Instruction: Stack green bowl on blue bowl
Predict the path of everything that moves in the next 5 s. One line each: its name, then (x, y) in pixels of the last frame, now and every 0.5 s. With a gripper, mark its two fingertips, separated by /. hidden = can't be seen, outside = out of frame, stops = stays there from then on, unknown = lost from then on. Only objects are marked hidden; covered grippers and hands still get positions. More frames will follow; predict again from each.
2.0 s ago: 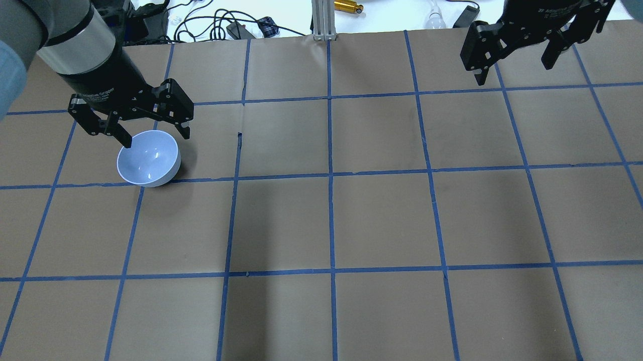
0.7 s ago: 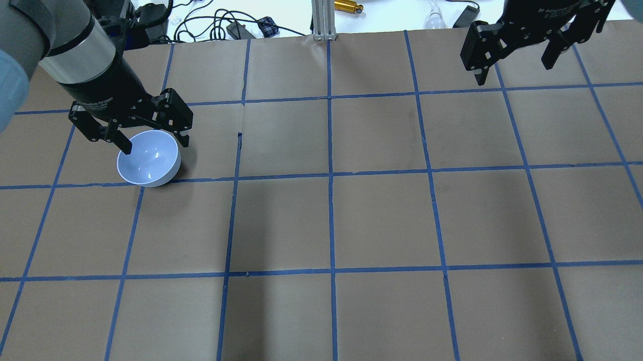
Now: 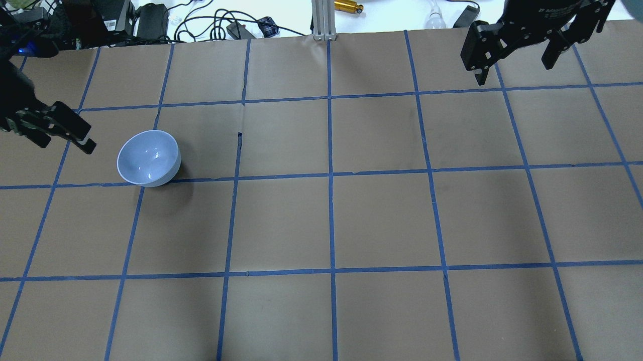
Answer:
robot's left gripper: (51, 146)/(93, 151) outside/(22, 173) outside outside outside outside outside outside outside outside outside

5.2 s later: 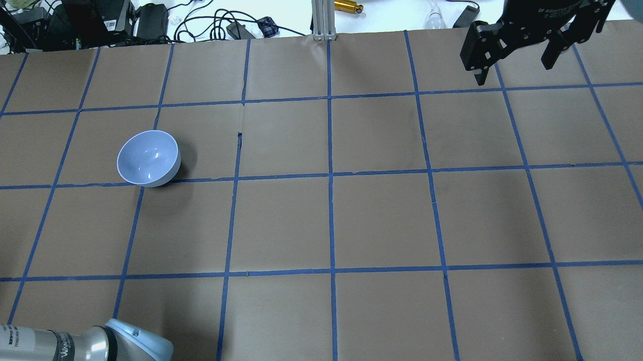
green bowl: hidden hidden hidden hidden hidden (57, 109) (102, 114) (130, 129) (138, 138) (146, 155) (146, 155)
robot's left gripper: outside outside outside outside outside (54, 142)/(55, 144) (109, 141)/(110, 143) (141, 156)/(142, 158) (146, 164)/(146, 165) (149, 170)/(150, 176) (134, 153)/(145, 179)

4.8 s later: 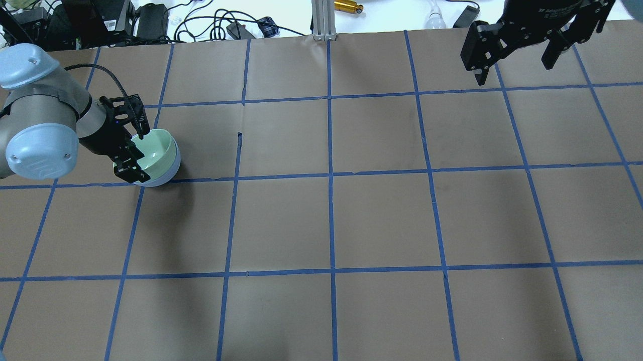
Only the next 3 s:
robot's left gripper: (143, 162)/(148, 180) (131, 146)/(150, 168) (142, 136)/(179, 147) (134, 147)/(181, 146) (143, 147)/(194, 141) (148, 147)/(200, 141) (140, 148)/(194, 144)

